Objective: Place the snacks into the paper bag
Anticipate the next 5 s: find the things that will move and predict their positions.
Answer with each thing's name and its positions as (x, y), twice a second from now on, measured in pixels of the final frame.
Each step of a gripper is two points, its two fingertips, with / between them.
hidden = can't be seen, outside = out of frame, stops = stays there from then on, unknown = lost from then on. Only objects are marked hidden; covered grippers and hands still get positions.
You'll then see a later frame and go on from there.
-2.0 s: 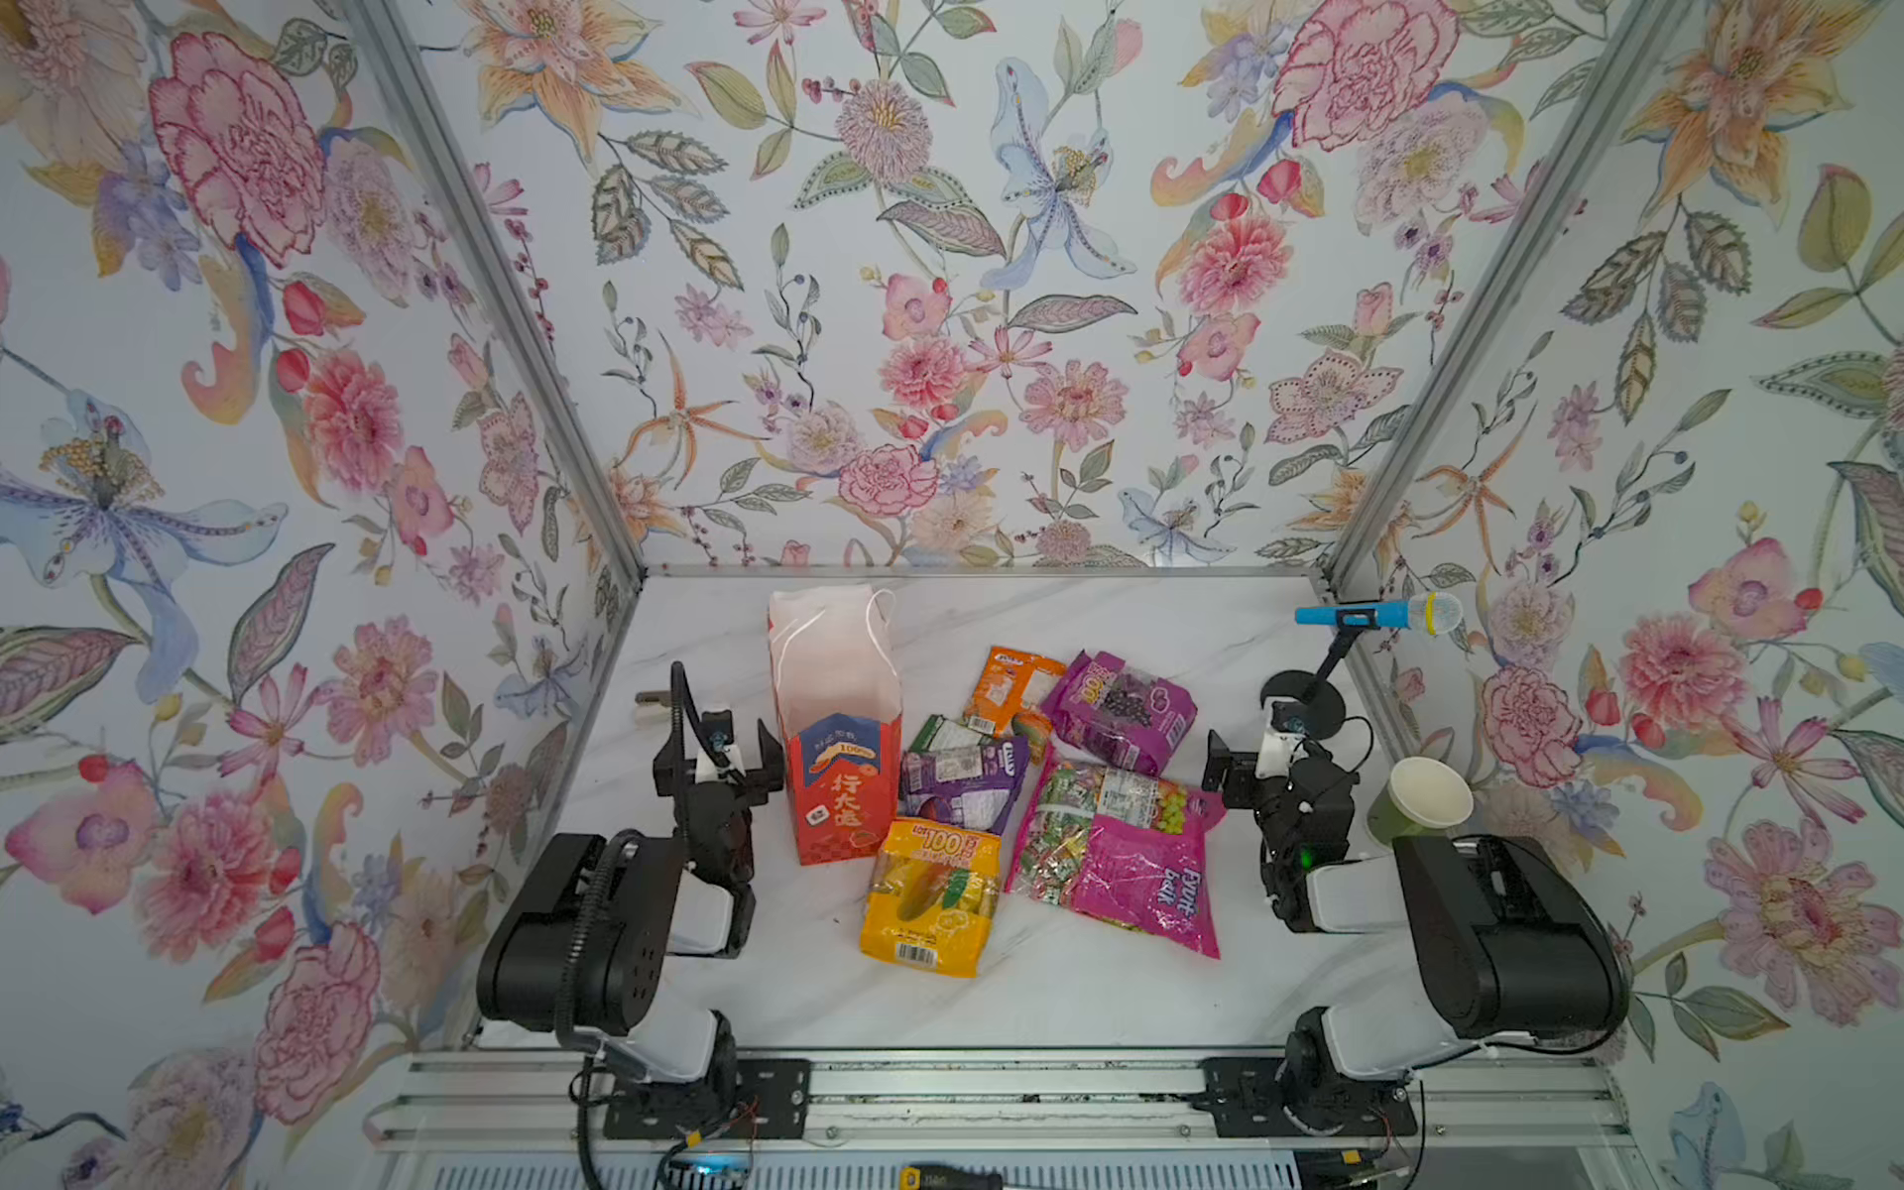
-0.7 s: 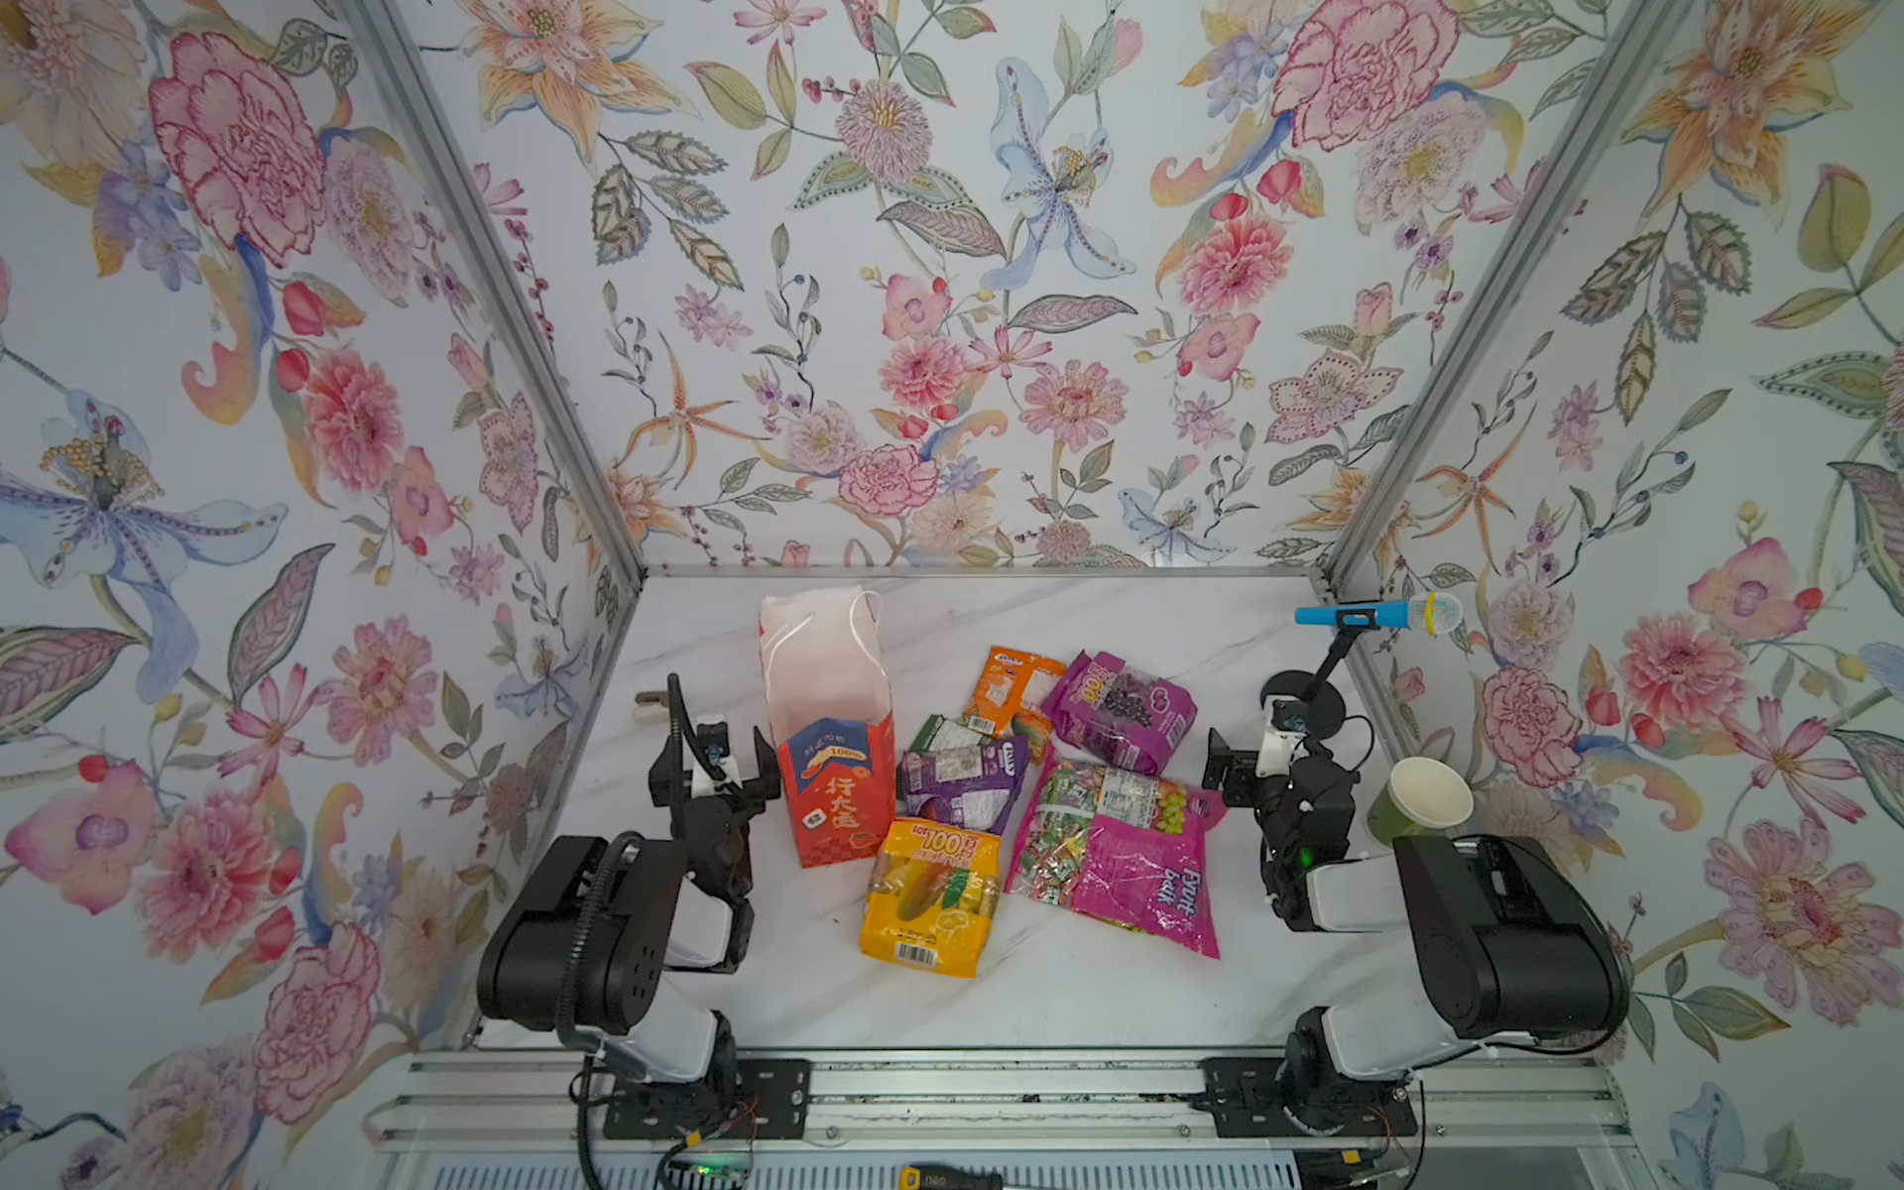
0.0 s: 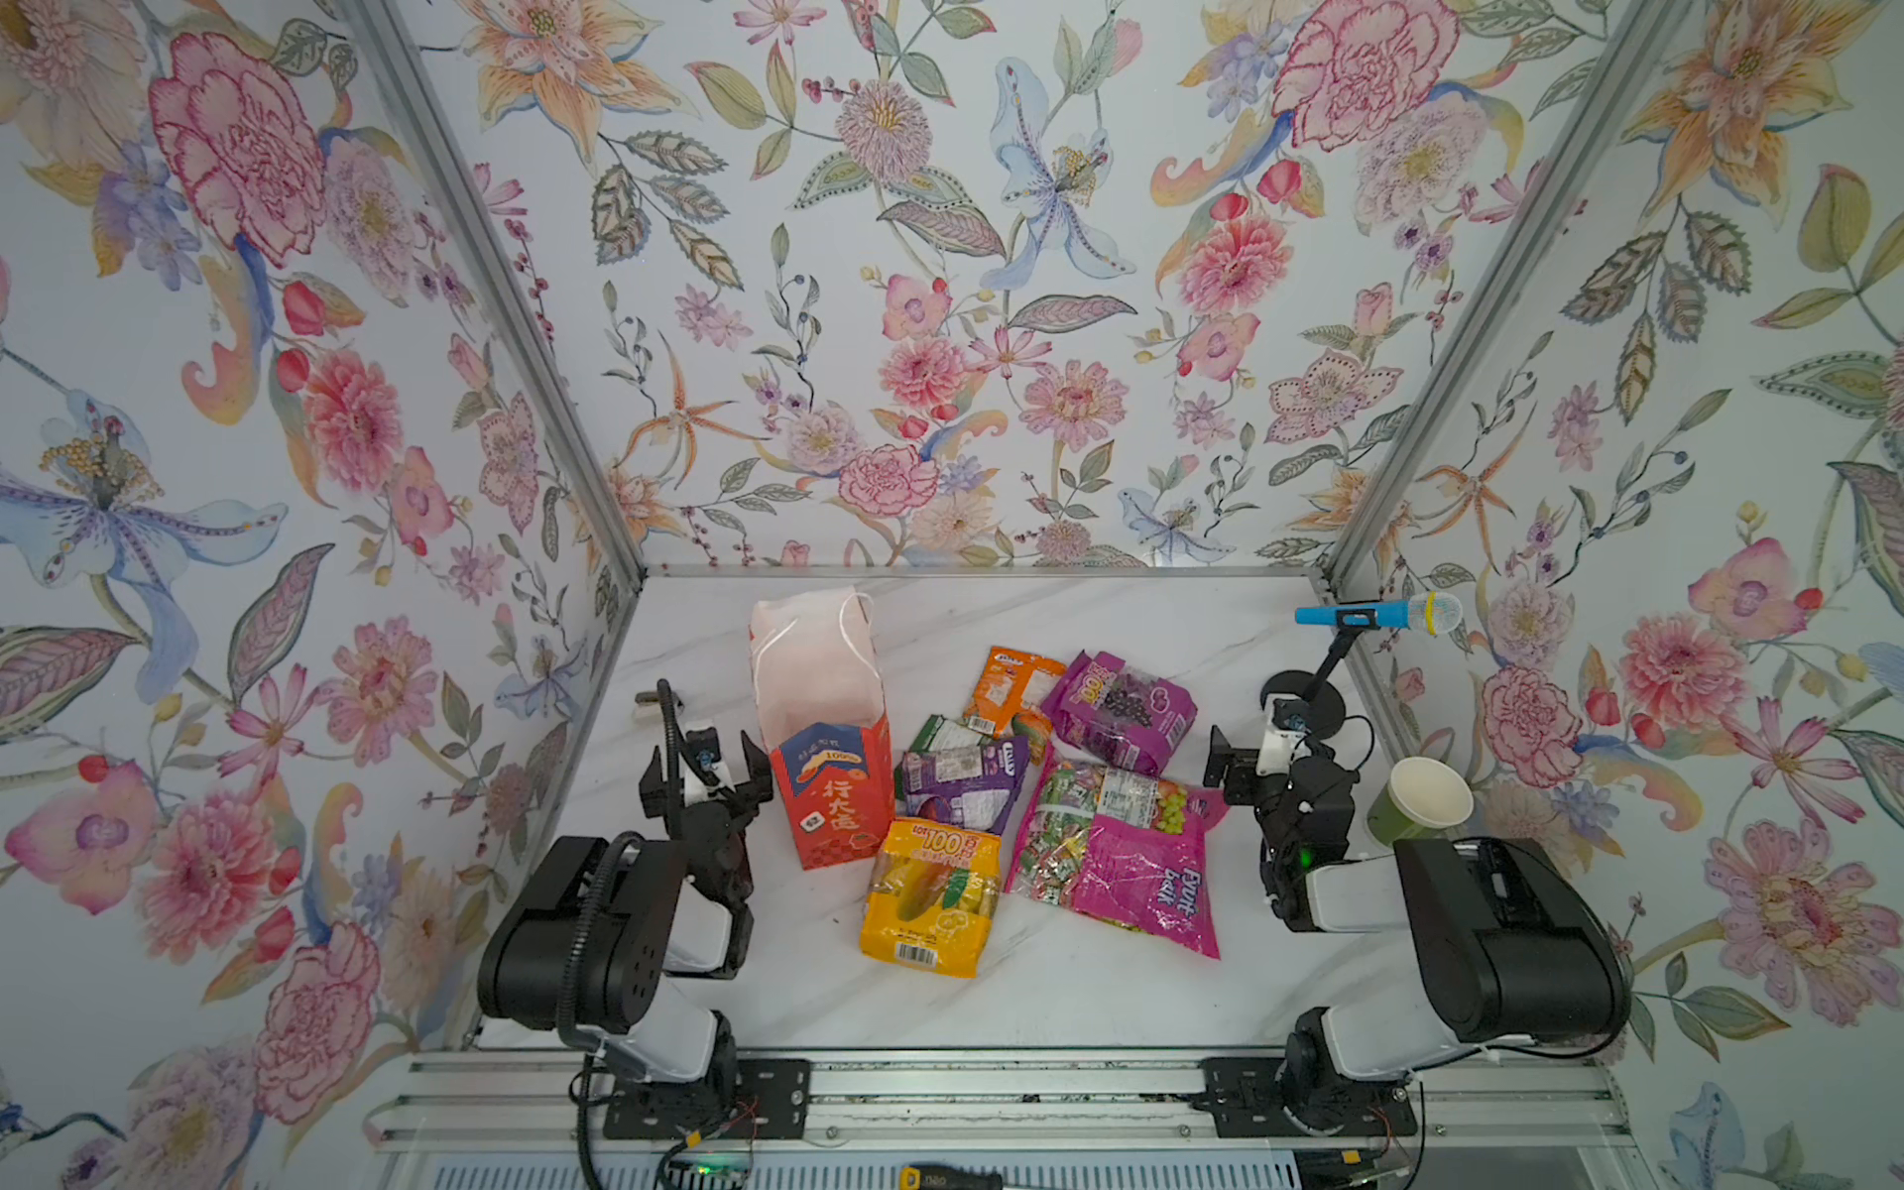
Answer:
red paper bag: (824, 729) (824, 729) (824, 729) (824, 729) (826, 729) (827, 729) (821, 729) (812, 726) (826, 711) (839, 696) (833, 687)
left gripper: (660, 678)/(744, 732) (655, 672)/(708, 744) (672, 574)/(708, 637) (744, 657)/(756, 705) (764, 637)/(774, 688) (785, 628)/(791, 678) (776, 625)/(782, 669) (776, 643)/(782, 678) (789, 628)/(793, 658) (801, 613)/(804, 638) (800, 607)/(803, 628)
right gripper: (1214, 729)/(1205, 785) (1309, 637)/(1291, 696) (1175, 613)/(1169, 660) (1125, 663)/(1113, 708) (1123, 665)/(1109, 708) (1122, 666)/(1107, 708) (1122, 672)/(1104, 708) (1119, 657)/(1107, 705) (1083, 676)/(1073, 721) (1048, 695)/(1039, 738) (1014, 723)/(1000, 750)

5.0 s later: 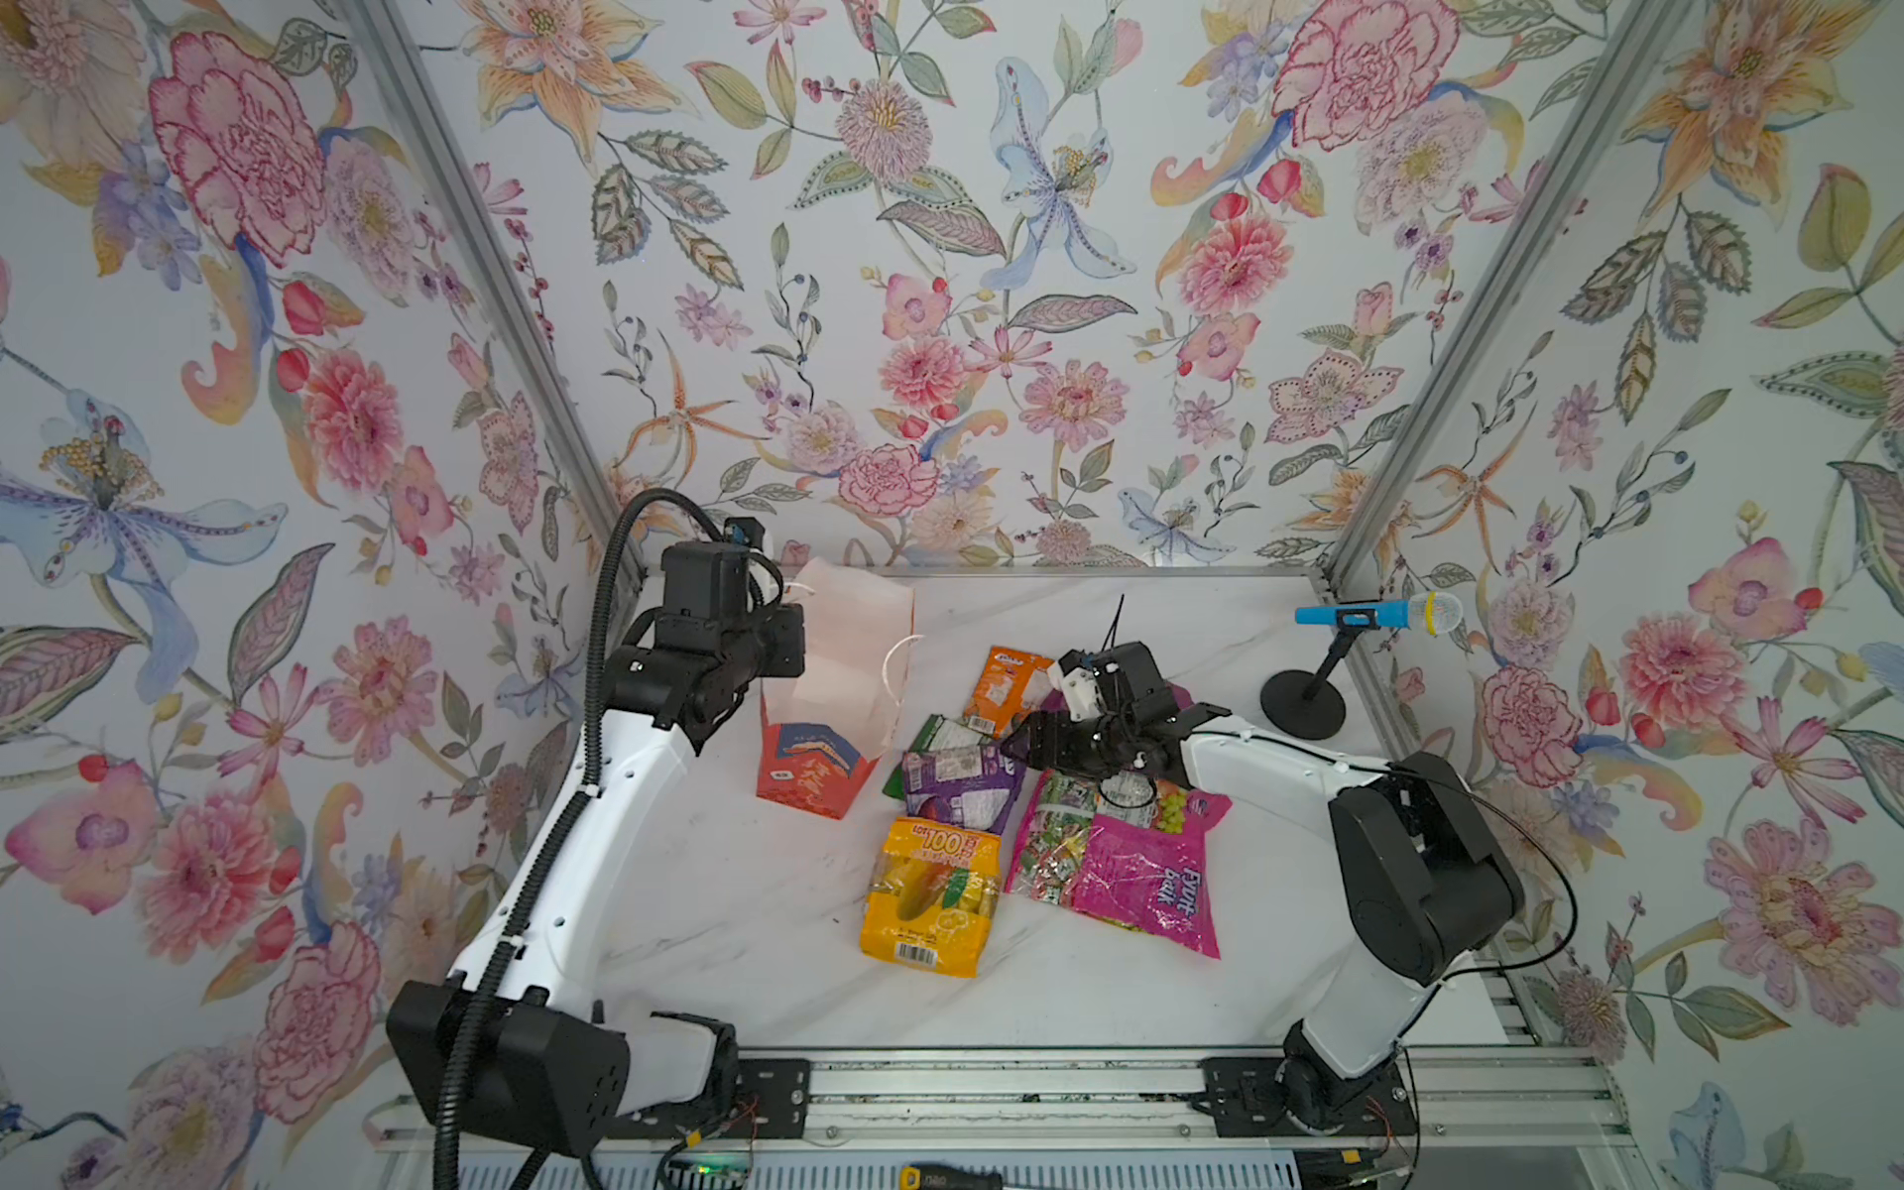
purple and white snack packet: (961, 785) (961, 785) (985, 732) (1053, 586) (979, 540) (926, 583) (924, 630) (903, 665) (884, 723) (860, 736) (865, 729)
left gripper: (800, 607)/(803, 628) (809, 613)/(812, 631) (821, 610)/(824, 628) (824, 613)/(827, 631) (828, 613)/(831, 631) (830, 612)/(833, 630) (831, 609)/(834, 627) stops
right gripper: (1014, 723)/(1000, 750) (991, 756)/(985, 773) (1011, 702)/(1011, 717) (1077, 571)/(1080, 586) (1007, 524)/(1010, 539) (953, 564)/(957, 579) (945, 605)/(948, 620) (917, 603)/(929, 629) (946, 583)/(974, 627) (1028, 610)/(1049, 657) (1044, 697)/(1050, 739)

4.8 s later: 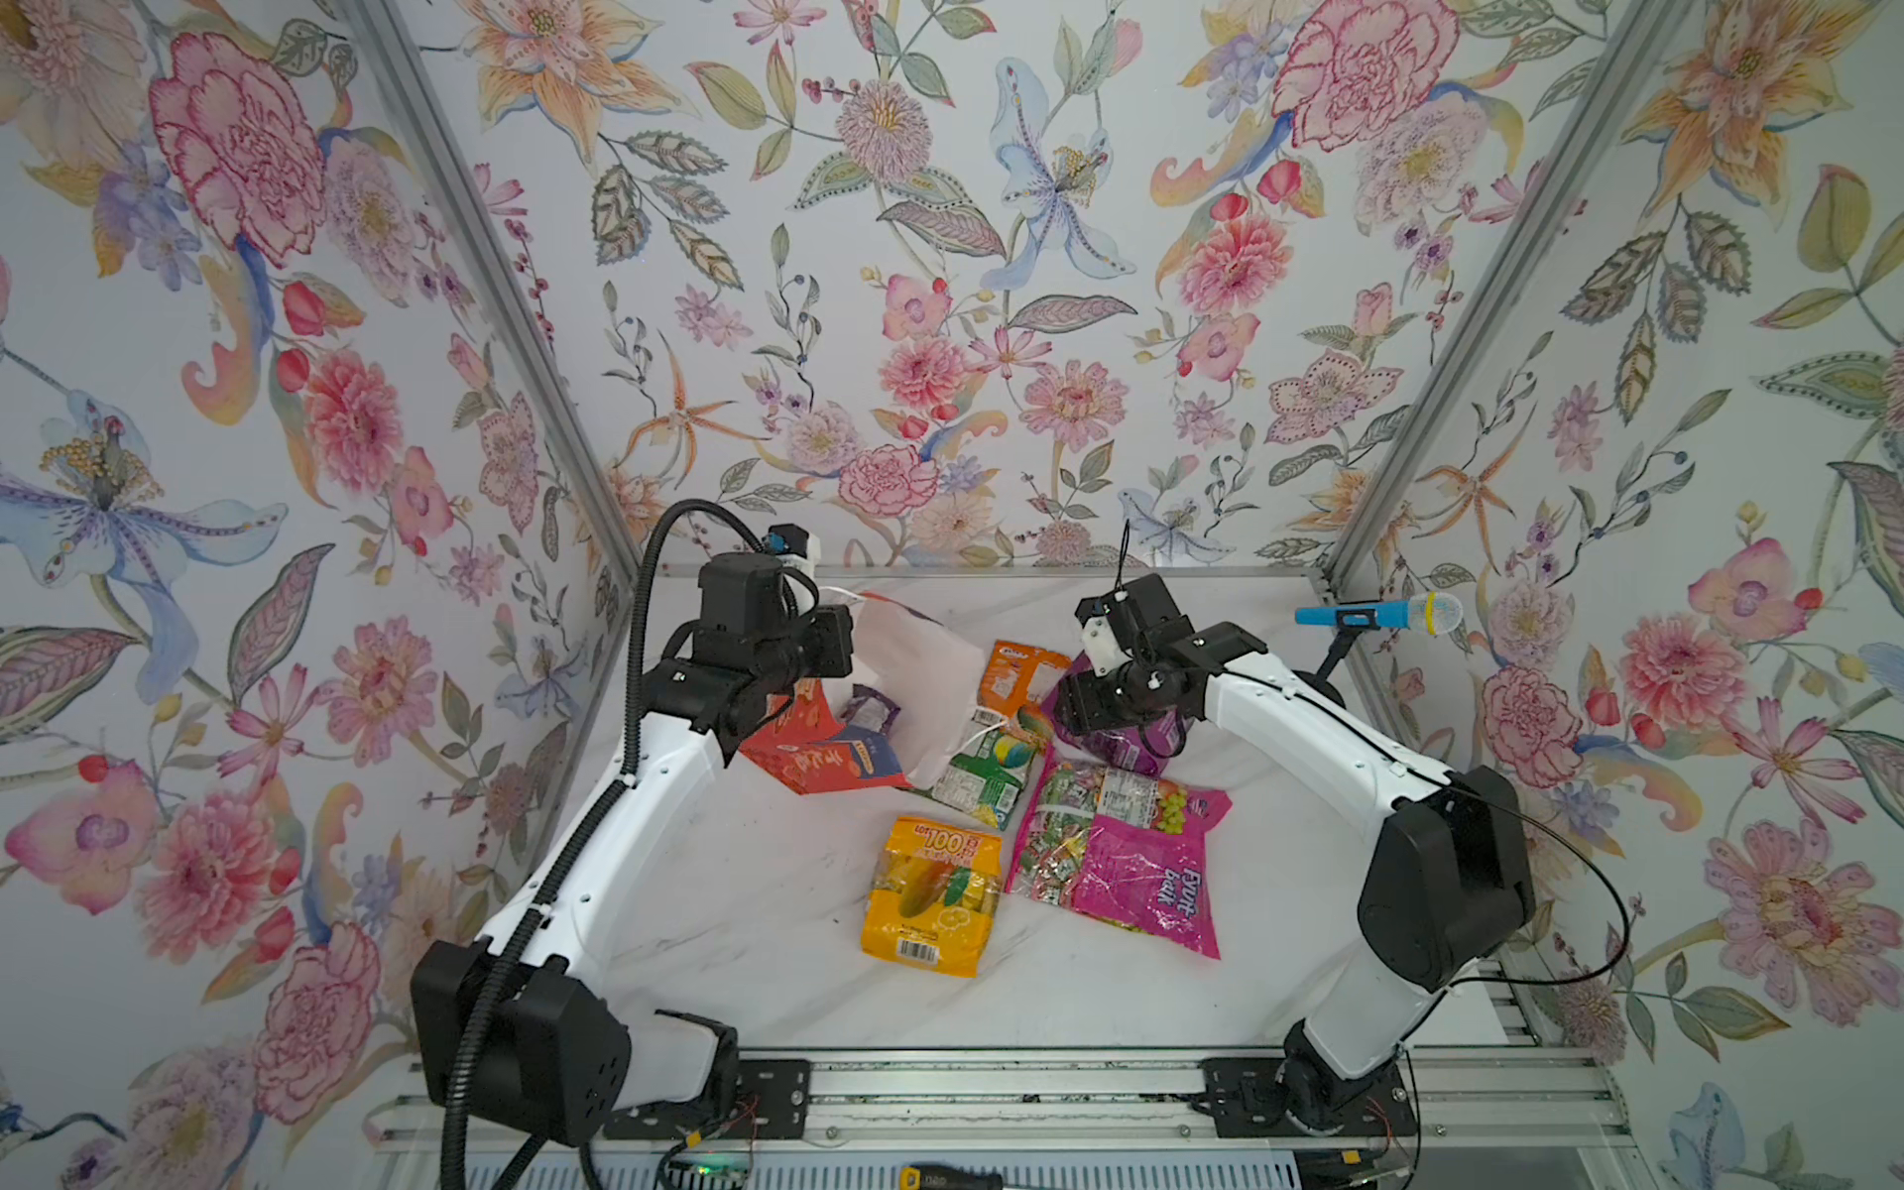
red paper bag: (863, 693) (845, 681) (866, 675) (838, 673) (827, 666) (829, 665) (835, 663) (879, 678) (934, 698) stops
left gripper: (848, 607)/(851, 625) (821, 595)/(827, 604) (830, 589)/(836, 598) (813, 599)/(816, 610) (797, 604)/(794, 637) (784, 598)/(785, 639) (779, 591)/(779, 638) stops
right gripper: (1056, 687)/(1065, 732) (1026, 711)/(1026, 750) (1023, 711)/(1023, 750) (1016, 723)/(1008, 760) (1014, 726)/(1005, 762) (1003, 730)/(998, 767) (999, 770)/(994, 811) (1023, 770)/(1019, 811) (1047, 682)/(1060, 714) (1031, 677)/(1061, 700) (997, 668)/(1010, 684)

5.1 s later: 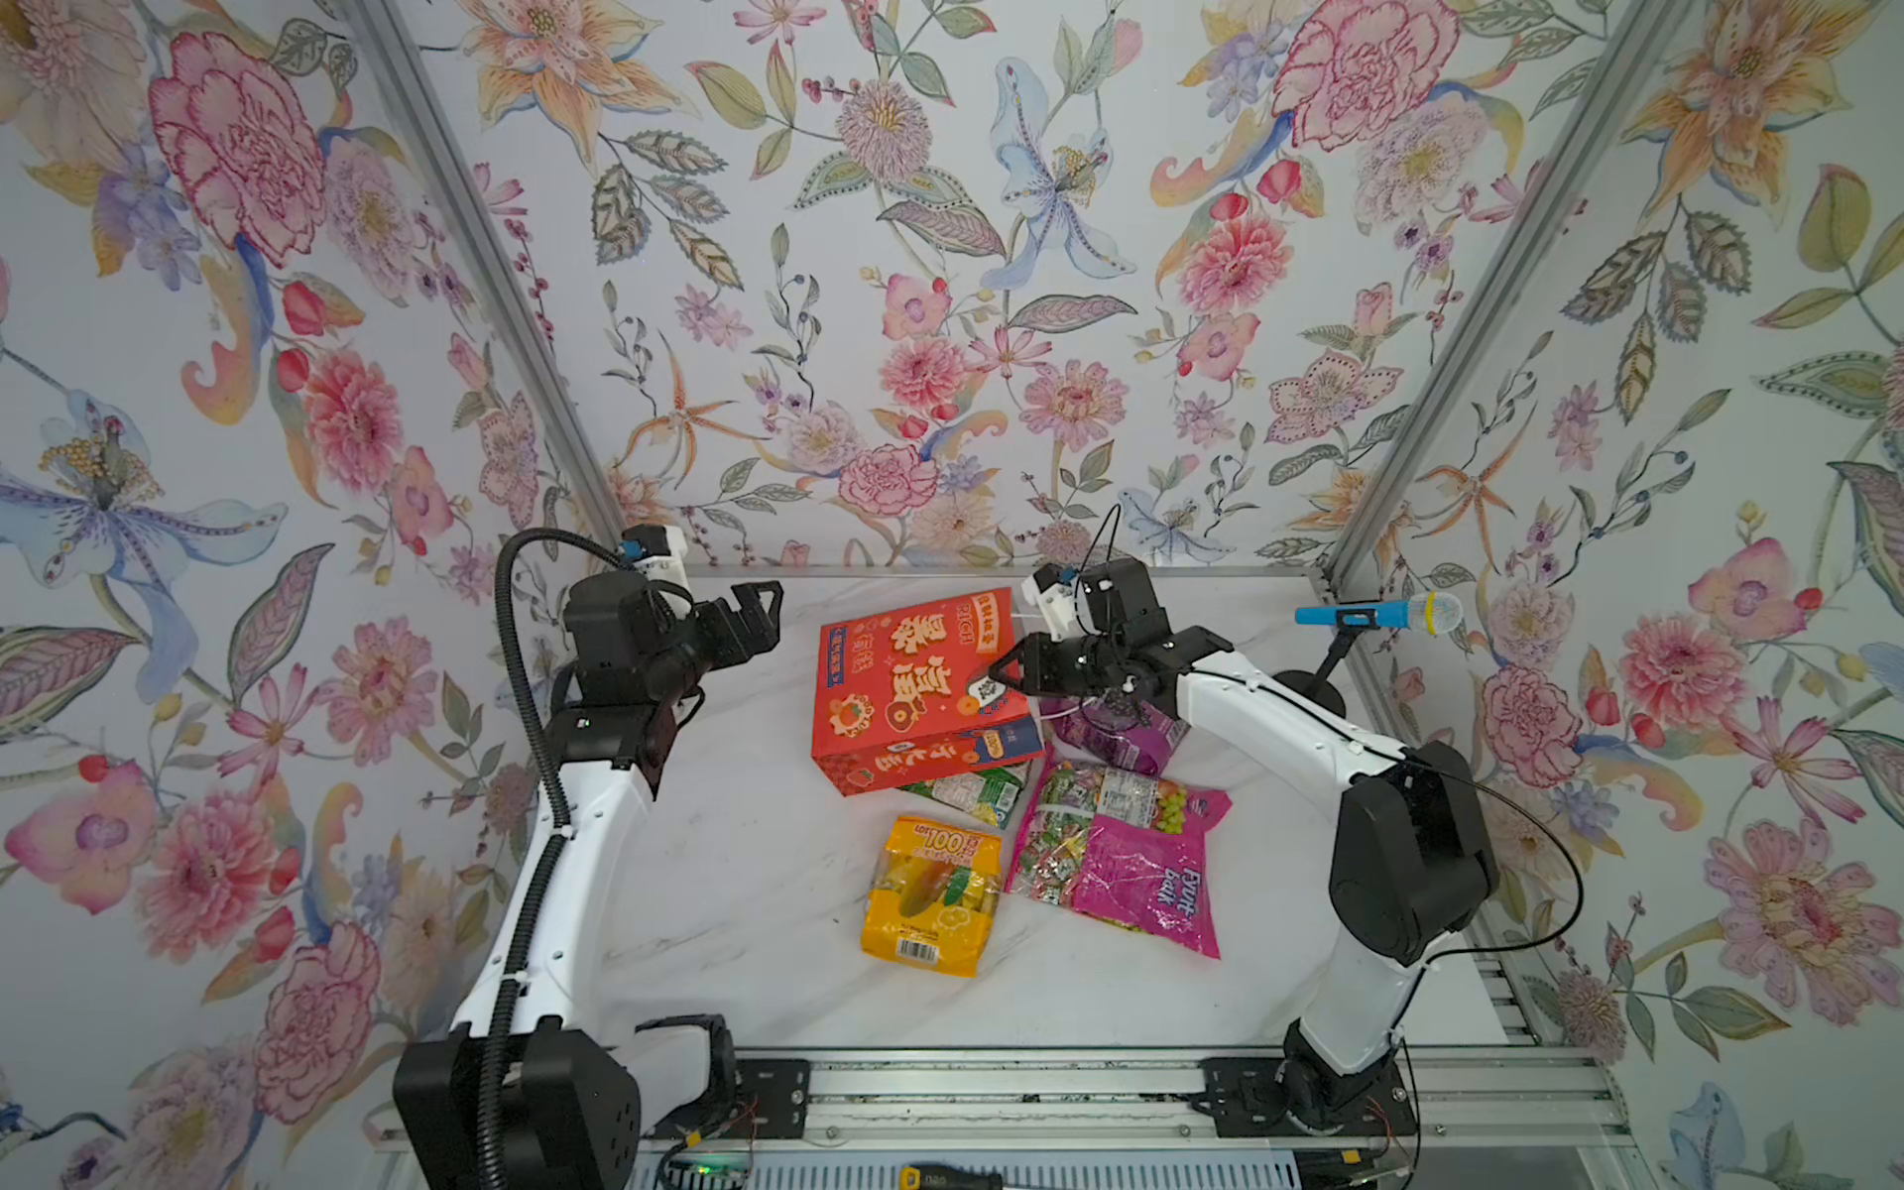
red paper bag: (925, 693) (855, 679) (815, 699) (788, 714) (771, 714) (776, 708) (776, 708) (773, 704) (772, 702) (794, 696) (830, 693)
yellow mango snack pouch: (931, 895) (931, 895) (931, 895) (931, 895) (931, 895) (931, 895) (931, 895) (931, 895) (931, 892) (948, 778) (946, 619)
left gripper: (776, 583)/(776, 640) (739, 602)/(746, 656) (702, 619)/(714, 672) (702, 613)/(714, 669) (705, 622)/(717, 672) (708, 616)/(714, 663) (721, 624)/(725, 668) (722, 633)/(725, 673) (718, 644)/(721, 668) (751, 632)/(753, 646) (800, 613)/(800, 625)
right gripper: (991, 666)/(1000, 681) (885, 638)/(896, 655) (782, 675)/(797, 693) (717, 729)/(756, 762) (762, 637)/(818, 687) (1020, 705)/(1050, 747) (1003, 777)/(1012, 810) (986, 813)/(982, 841) (973, 829)/(975, 847) (974, 735)/(980, 748) (973, 580)/(979, 592)

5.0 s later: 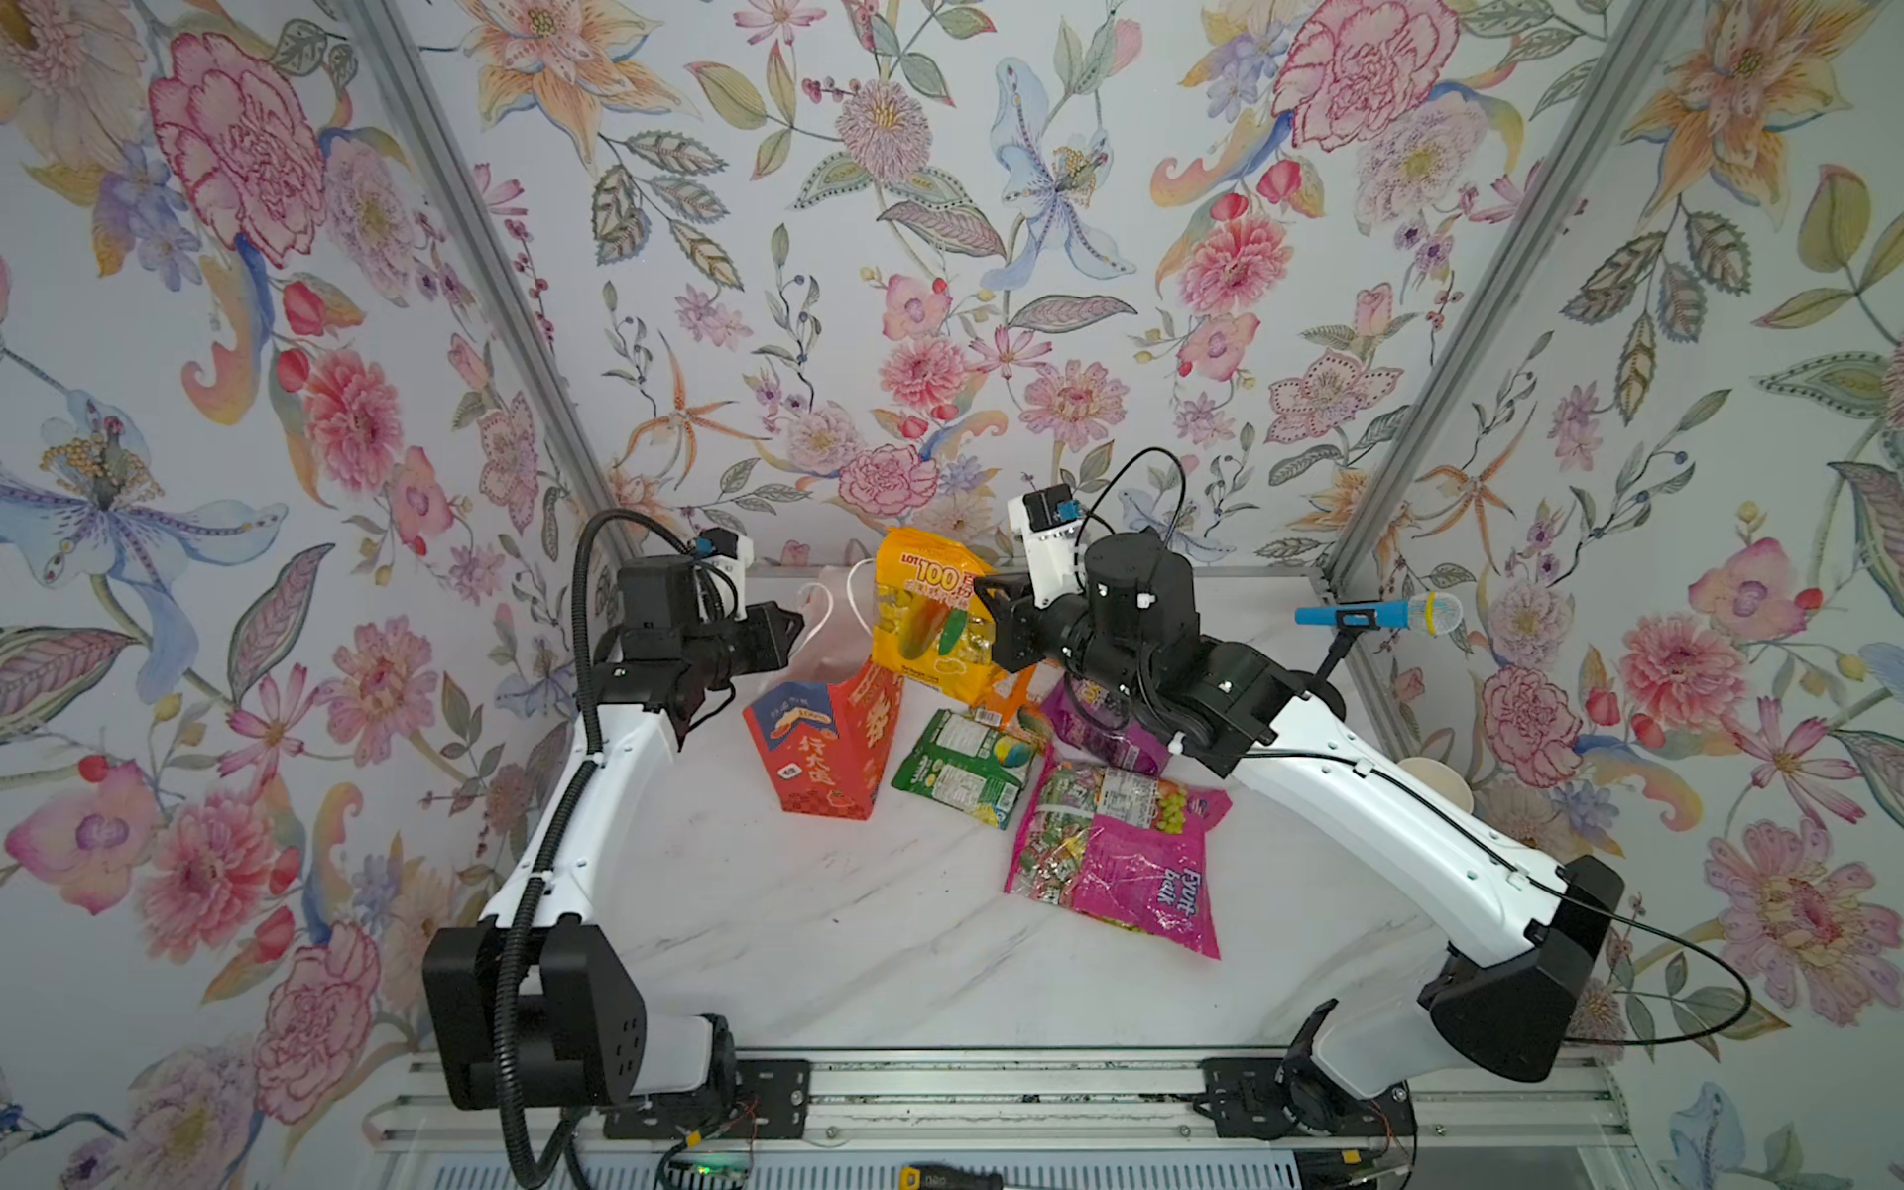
red paper bag: (830, 693) (842, 690) (830, 690) (827, 690) (820, 693) (827, 693) (841, 691) (852, 693) stops
yellow mango snack pouch: (946, 619) (970, 515) (950, 455) (941, 458) (938, 468) (911, 470) (890, 463) (890, 485) (877, 527) (896, 544) (882, 571)
left gripper: (800, 613)/(800, 625) (809, 607)/(809, 619) (817, 597)/(817, 611) (799, 585)/(797, 619) (809, 605)/(806, 636) (807, 609)/(807, 626) (825, 603)/(825, 618) stops
right gripper: (973, 580)/(979, 592) (1000, 473)/(1006, 485) (990, 399)/(996, 411) (981, 396)/(987, 408) (974, 406)/(980, 418) (943, 414)/(949, 425) (918, 406)/(924, 418) (914, 426)/(920, 438) (901, 462)/(907, 474) (916, 481)/(922, 493) (901, 508)/(904, 517)

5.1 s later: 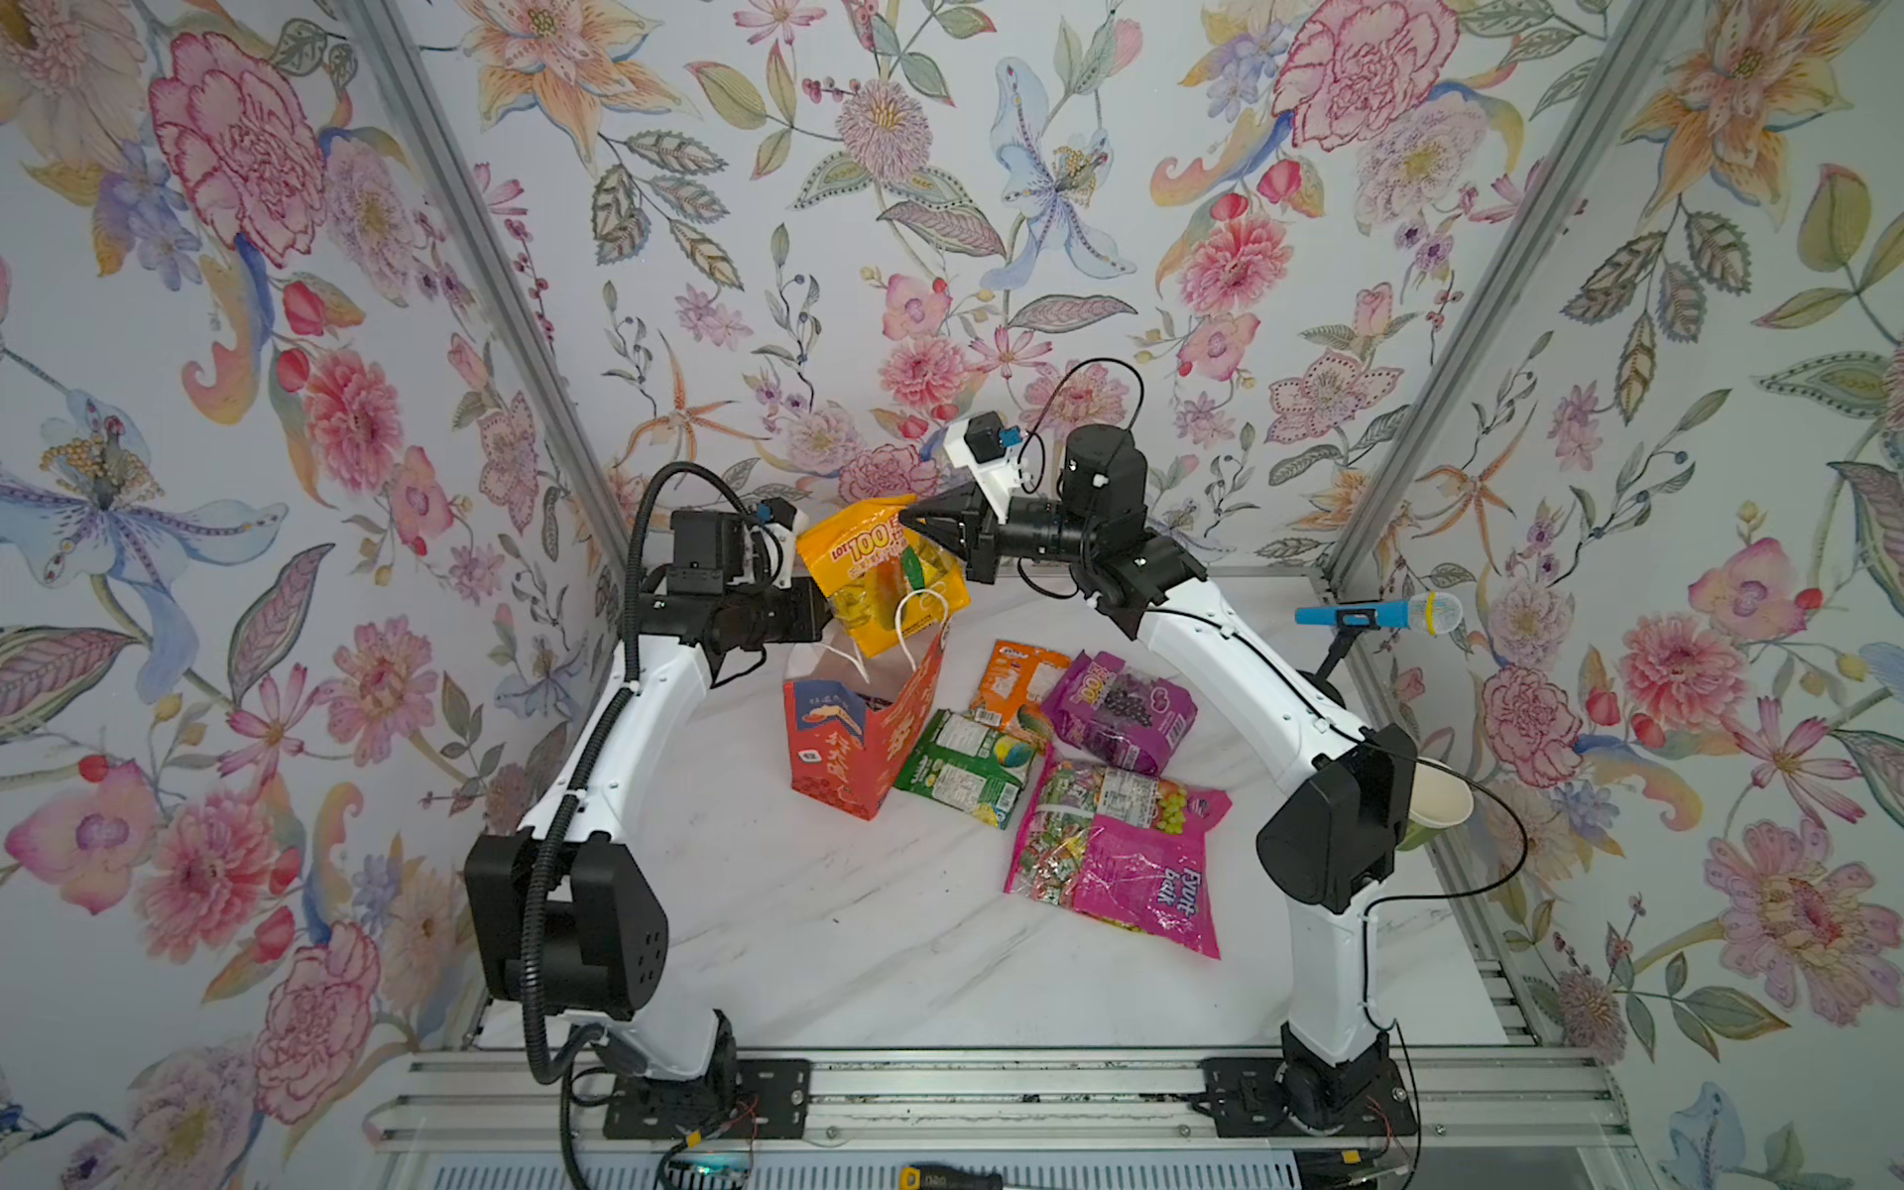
yellow mango snack pouch: (881, 574) (869, 595) (884, 649) (888, 679) (881, 683) stops
green snack packet: (967, 768) (967, 768) (967, 768) (967, 768) (967, 768) (967, 768) (967, 768) (963, 768) (966, 763) (1005, 678) (1034, 539)
right gripper: (898, 512)/(901, 521) (890, 535)/(893, 544) (881, 527)/(884, 544) (991, 480)/(959, 512) (1005, 616)/(1009, 653) (976, 726)/(1001, 765) (941, 784)/(972, 827) (929, 797)/(957, 838) (949, 786)/(967, 810) (1005, 689)/(1013, 703) (1037, 543)/(1040, 555)

